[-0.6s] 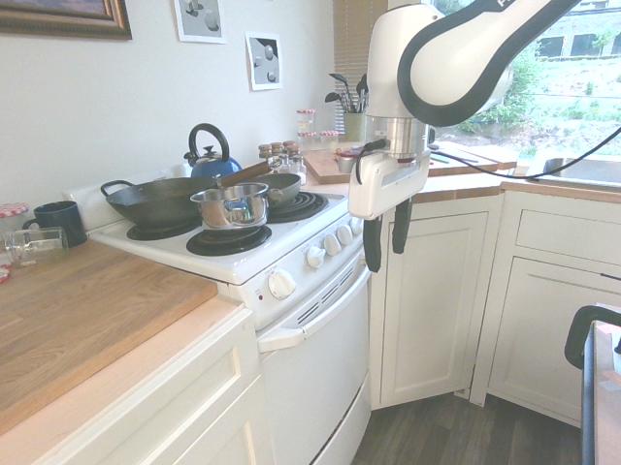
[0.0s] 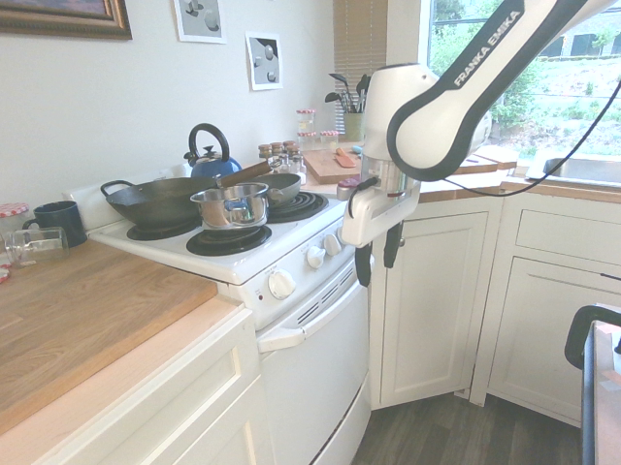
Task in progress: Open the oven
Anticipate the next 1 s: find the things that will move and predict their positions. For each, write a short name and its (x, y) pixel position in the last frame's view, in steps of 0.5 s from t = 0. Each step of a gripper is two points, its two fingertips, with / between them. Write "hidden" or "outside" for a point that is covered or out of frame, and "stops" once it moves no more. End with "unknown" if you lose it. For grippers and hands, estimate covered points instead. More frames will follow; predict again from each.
white robot gripper with black fingers: (365, 286)/(388, 267) (336, 305)/(360, 288) (314, 313)/(338, 297)

